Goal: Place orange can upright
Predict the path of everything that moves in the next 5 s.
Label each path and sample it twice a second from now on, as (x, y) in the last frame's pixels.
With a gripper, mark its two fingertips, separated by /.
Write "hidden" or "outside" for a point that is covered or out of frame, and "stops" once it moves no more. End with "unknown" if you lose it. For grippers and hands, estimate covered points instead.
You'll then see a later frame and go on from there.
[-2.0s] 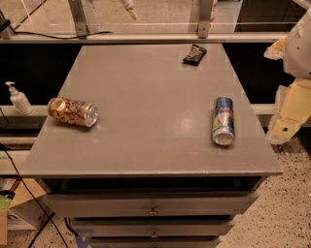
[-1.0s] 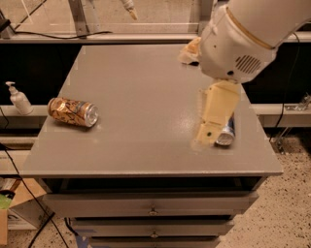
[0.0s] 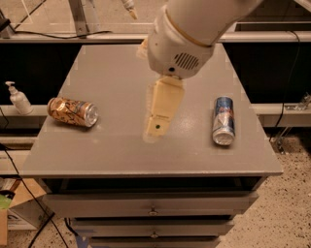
orange can: (73, 112) (73, 112) (73, 112) (73, 112) (73, 112) (73, 112) (73, 112) (73, 111) (75, 108) (72, 97) (72, 84)
robot gripper with yellow fingers: (151, 139)/(138, 54) (114, 128)/(107, 51) (90, 123)/(88, 51) (75, 124)/(77, 57) (58, 123)/(64, 62) (44, 123)/(54, 69) (47, 128)/(58, 79) (54, 128)/(62, 91) (58, 121)/(63, 98) (54, 108)/(59, 85) (52, 93)/(58, 70)

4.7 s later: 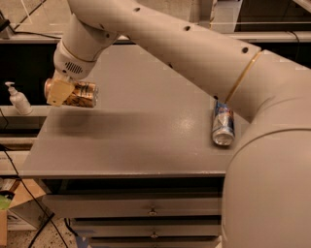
orange can: (71, 93) (73, 79) (76, 74) (79, 76) (83, 84) (92, 90) (100, 94) (100, 95) (95, 94) (89, 95) (86, 95)
robot gripper with yellow fingers: (52, 104)/(57, 81) (51, 88)/(58, 64) (52, 82)/(59, 57) (55, 84)/(62, 58) (60, 89)/(67, 63) (69, 92)/(77, 68) (77, 93)/(87, 71) (78, 95)/(89, 71) (73, 95)/(85, 71) (67, 95)/(79, 70) (65, 97)/(77, 71)

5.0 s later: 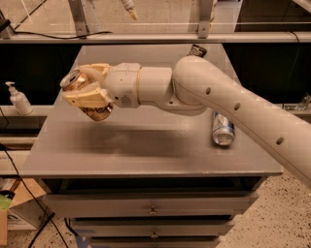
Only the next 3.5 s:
orange can: (86, 95) (70, 93) (58, 93) (59, 95) (63, 101) (66, 103) (69, 104) (72, 105)
robot gripper with yellow fingers: (65, 97)/(77, 71) (47, 95)/(58, 69) (34, 95)/(45, 68) (35, 97)/(47, 71) (38, 102)/(51, 76) (43, 103)/(56, 78) (47, 104)/(60, 79) (50, 105)/(63, 81)

